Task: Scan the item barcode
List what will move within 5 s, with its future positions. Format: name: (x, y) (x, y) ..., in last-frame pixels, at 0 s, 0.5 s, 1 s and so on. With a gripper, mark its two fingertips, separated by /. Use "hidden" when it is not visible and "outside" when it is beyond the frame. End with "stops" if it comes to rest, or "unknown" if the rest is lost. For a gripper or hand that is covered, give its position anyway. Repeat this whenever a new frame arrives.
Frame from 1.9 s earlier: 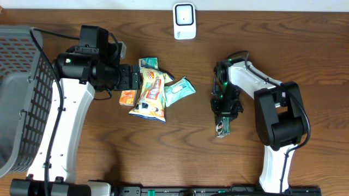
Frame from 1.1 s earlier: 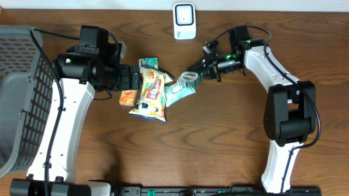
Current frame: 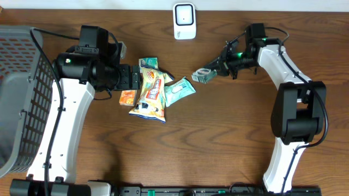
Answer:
small dark green box: (204, 75) hidden hidden hidden hidden (241, 30) (257, 57) (268, 89) (270, 94) stops
robot's right gripper: (206, 69)/(207, 70) (203, 15)/(205, 15) outside (185, 4)/(187, 3) (181, 2)/(183, 2) (242, 12)/(244, 13) (262, 46)/(263, 47) (269, 72)/(284, 82) (241, 59)/(256, 65) (174, 73)/(187, 73) (179, 86)/(190, 86)

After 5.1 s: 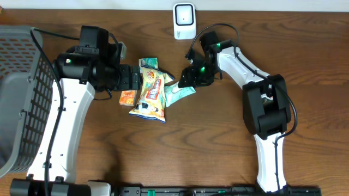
teal wipes packet: (178, 91) (183, 86) (197, 75) (198, 84) (198, 93) (200, 96) (202, 97) (206, 88) (211, 70) (210, 68) (211, 66)
robot's right gripper: (179, 86)/(190, 86) (180, 87)/(180, 87) (204, 67)/(204, 67) (227, 71)/(227, 71) (195, 97)/(207, 86) (184, 91)/(193, 87) (183, 98)/(184, 98) (213, 109)/(215, 109) (215, 83)/(220, 83) (198, 77)/(204, 78) (211, 77)/(217, 79)

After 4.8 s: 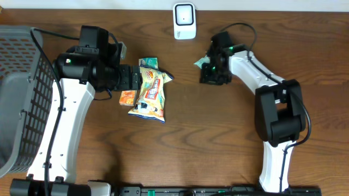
teal wipes packet: (210, 68) (213, 64) (213, 64) (210, 63) (205, 62) (200, 64) (199, 69) (198, 74) (195, 74) (192, 73) (197, 62)
robot's right gripper: (202, 81)/(208, 82) (215, 67)/(222, 70) (224, 68)/(232, 74) (219, 63)/(228, 70) (210, 64)/(215, 67) (210, 64)/(210, 64) (216, 66)/(216, 66) (203, 74)/(215, 78) (199, 77)/(210, 80) (201, 76)/(201, 76) (210, 64)/(210, 64)

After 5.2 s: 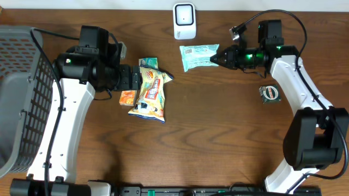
teal wipes packet: (200, 57) (202, 54) (202, 54) (190, 68) (190, 68) (193, 72) (196, 76) (200, 80) stops
robot's left gripper: (114, 83)/(140, 81) (114, 83)/(140, 81) (114, 83)/(140, 81) (114, 83)/(140, 81) (114, 83)/(140, 81) (114, 83)/(140, 81) (124, 74)/(137, 71) (169, 65)/(169, 65) (186, 73)/(186, 73) (191, 81)/(192, 81) (191, 82)/(192, 82)
robot's right gripper: (211, 59)/(211, 59) (214, 57)/(214, 57) (215, 51)/(215, 51) (204, 45)/(204, 45) (199, 49)/(202, 48) (183, 61)/(186, 61) (206, 59)/(209, 59) (227, 64)/(227, 64) (224, 75)/(224, 75) (224, 75)/(224, 75) (214, 78)/(219, 81)

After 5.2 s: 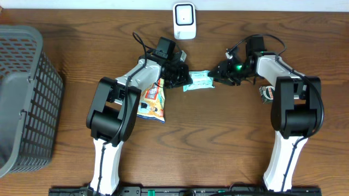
teal wipes packet: (198, 80) (198, 80) (200, 81) (209, 59) (215, 49) hidden hidden (186, 23) (188, 19) (223, 26) (251, 51)
robot's left gripper: (191, 83)/(192, 82) (191, 83)/(191, 83) (180, 84)/(184, 83) (109, 64)/(126, 56) (91, 72)/(117, 62) stops
robot's right gripper: (208, 75)/(213, 79) (200, 79)/(202, 81) (201, 81)/(201, 81) (211, 55)/(211, 55) (215, 47)/(215, 47) outside (183, 19)/(184, 18) (186, 23)/(187, 22) (190, 18)/(190, 16) (219, 4)/(221, 3) (257, 63)/(259, 63)

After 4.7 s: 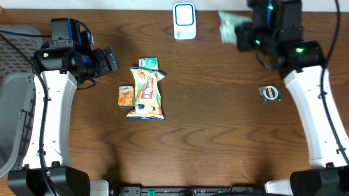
teal wipes packet: (238, 28) (260, 67) (268, 79) (266, 74) stops
yellow snack bag: (146, 93) (146, 93) (146, 93) (146, 93) (146, 93) (146, 93) (148, 94) (174, 85) (205, 78) (220, 75) (229, 71)
robot's right gripper: (238, 35)/(240, 34) (267, 74)/(268, 75) (262, 74)/(284, 85) (211, 52)/(232, 57) (148, 81)/(166, 81) (143, 93)/(159, 93) (149, 96)/(153, 96) (171, 86)/(171, 86) (220, 70)/(220, 70) (188, 96)/(196, 84) (213, 71)/(222, 68)

